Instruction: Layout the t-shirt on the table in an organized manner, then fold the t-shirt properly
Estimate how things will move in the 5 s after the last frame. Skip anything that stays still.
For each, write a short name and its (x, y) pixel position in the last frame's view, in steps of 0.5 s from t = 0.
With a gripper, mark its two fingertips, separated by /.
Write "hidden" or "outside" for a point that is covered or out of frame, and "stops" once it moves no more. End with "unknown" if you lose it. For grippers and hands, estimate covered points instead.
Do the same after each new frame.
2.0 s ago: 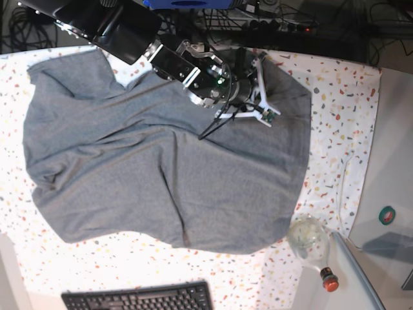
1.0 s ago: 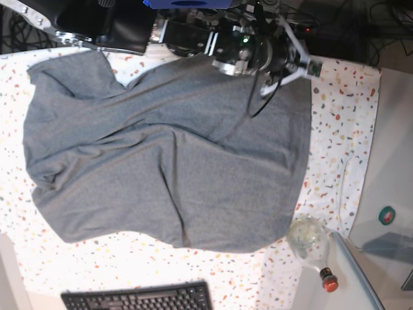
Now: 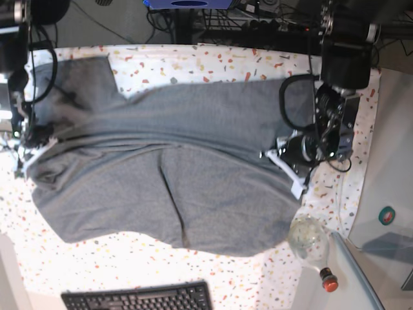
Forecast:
grey t-shirt: (168, 163) (146, 181) (146, 181) (146, 181) (146, 181) (146, 181) (146, 181) (146, 181) (137, 166) (136, 163) (136, 163)
robot's left gripper: (273, 157)/(273, 157) (228, 204)/(228, 204) (318, 156)/(305, 163) (323, 119)/(315, 127) (300, 125)/(293, 131) (294, 128)/(294, 128) (298, 124)/(298, 124) (299, 123)/(299, 123) (322, 104)/(322, 104) (332, 88)/(331, 88) (309, 102)/(295, 106)
robot's right gripper: (37, 149)/(37, 149) (19, 169)/(18, 169) (14, 160)/(2, 154) (31, 149)/(4, 133) (23, 141)/outside (21, 133)/(3, 116) (34, 139)/(17, 125) (28, 128)/(27, 127) (11, 93)/(11, 92) (15, 89)/(15, 89) (16, 90)/(16, 90)

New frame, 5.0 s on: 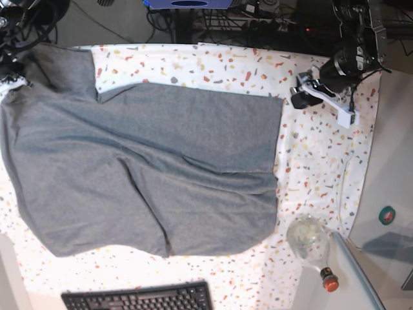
grey t-shirt: (136, 163) (136, 163) (136, 163) (136, 163) (155, 152) (164, 147) (165, 149) (165, 152) (163, 167) (163, 173) (163, 173)
robot's left gripper: (309, 102)/(295, 106) (294, 102)/(273, 112) (278, 106)/(257, 115) (268, 112)/(267, 112) (309, 91)/(308, 92) (323, 76)/(323, 76) (337, 69)/(336, 69) (335, 82)/(334, 82) (316, 128)/(315, 129) (313, 142)/(313, 143) (312, 142)/(312, 143)
robot's right gripper: (16, 90)/(16, 90) (17, 90)/(16, 89) (17, 90)/(16, 89) (17, 90)/(16, 89) (13, 91)/(13, 91) (32, 77)/(32, 77) (32, 72)/(31, 72) (30, 87)/(29, 87) (25, 137)/(24, 136) (32, 163)/(31, 162) (44, 163)/(44, 163)

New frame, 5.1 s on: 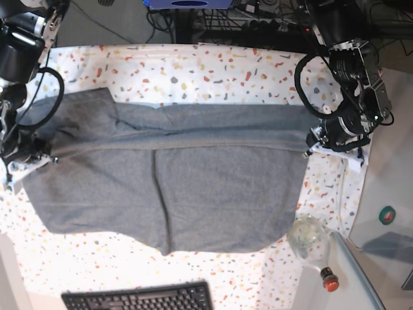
grey t-shirt: (163, 173) (163, 173) (163, 173) (163, 173) (163, 173) (163, 174) (163, 174) (163, 174) (163, 174) (167, 167) (171, 159)
robot's left gripper: (313, 146)/(312, 147) (325, 147)/(309, 161) (368, 113)/(342, 123) (380, 87)/(355, 95) (373, 79)/(349, 88) (360, 70)/(334, 76) (359, 74)/(333, 80) (325, 109)/(299, 115) (301, 115)/(295, 117) (302, 113)/(301, 113) (309, 104)/(308, 104)
robot's right gripper: (44, 166)/(43, 165) (32, 173)/(20, 166) (40, 128)/(24, 114) (45, 116)/(31, 104) (45, 128)/(44, 128) (38, 183)/(37, 182) (45, 211)/(40, 207) (34, 178)/(13, 167) (9, 140)/outside (26, 129)/(17, 111) (35, 117)/(34, 117)

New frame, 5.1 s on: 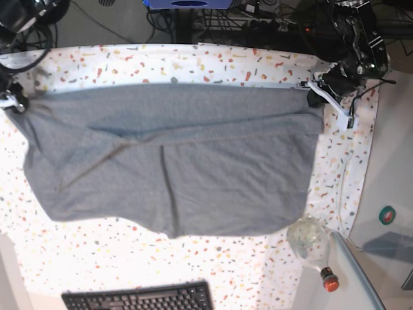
grey t-shirt: (172, 157) (153, 200) (132, 256) (123, 264) (141, 192) (158, 147) (164, 136) stops
robot's left gripper: (313, 105)/(311, 105) (310, 214)/(308, 214) outside outside (291, 145)/(290, 145) (304, 88)/(303, 88) (315, 83)/(314, 83) (330, 78)/(313, 80) (383, 84)/(361, 93) (388, 83)/(365, 91) (387, 83)/(364, 90)
robot's right gripper: (20, 114)/(19, 113) outside outside outside (1, 124)/(0, 123) (13, 84)/(13, 83) (16, 75)/(15, 74) (18, 70)/(9, 62) outside (26, 169)/(11, 161) (20, 163)/(19, 162)

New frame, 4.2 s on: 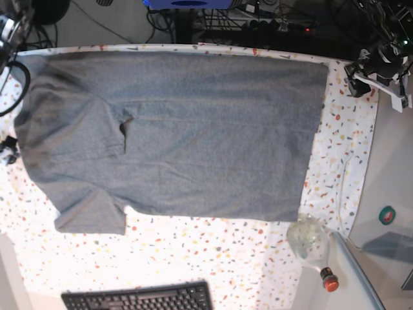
grey t-shirt: (165, 135) (165, 135) (165, 135) (166, 135) (169, 134) (169, 134) (169, 134) (169, 134) (169, 134) (169, 133) (170, 122)
robot's left gripper: (380, 84)/(357, 94) (388, 83)/(365, 90) (387, 84)/(364, 91) (387, 84)/(364, 91) (388, 84)/(365, 91) (388, 83)/(365, 90) (388, 88)/(365, 95) (348, 138)/(326, 144) (302, 177)/(280, 183) (297, 170)/(296, 171) (305, 129)/(305, 129)
robot's right gripper: (12, 163)/outside (27, 168)/(13, 160) (13, 160)/(13, 160) (44, 129)/(44, 129) (44, 181)/(15, 168) (52, 180)/(32, 166) (60, 177)/(50, 171) (55, 181)/(55, 181) (49, 188)/(48, 187) stops

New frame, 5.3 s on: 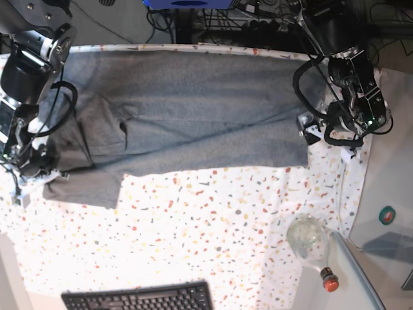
grey t-shirt: (171, 116) (171, 117) (172, 119) (171, 125) (169, 133) (169, 124) (168, 115) (168, 108) (167, 104) (168, 101) (168, 100)
robot's left gripper: (328, 117)/(301, 130) (330, 150)/(297, 163) (310, 160)/(303, 163) (297, 204)/(296, 204) (297, 212)/(296, 213) (302, 205)/(301, 206) (307, 184)/(306, 184) (315, 144)/(314, 144) (322, 123)/(321, 123) (321, 107)/(320, 107) (324, 103)/(323, 103)
robot's right gripper: (49, 184)/(48, 184) (49, 184)/(49, 184) (49, 185)/(49, 184) (54, 204)/(53, 203) (55, 215)/(54, 215) (53, 219)/(52, 219) (32, 192)/(32, 191) (34, 155)/(34, 155) (36, 134)/(35, 134) (40, 124)/(39, 124) (40, 117)/(40, 117)

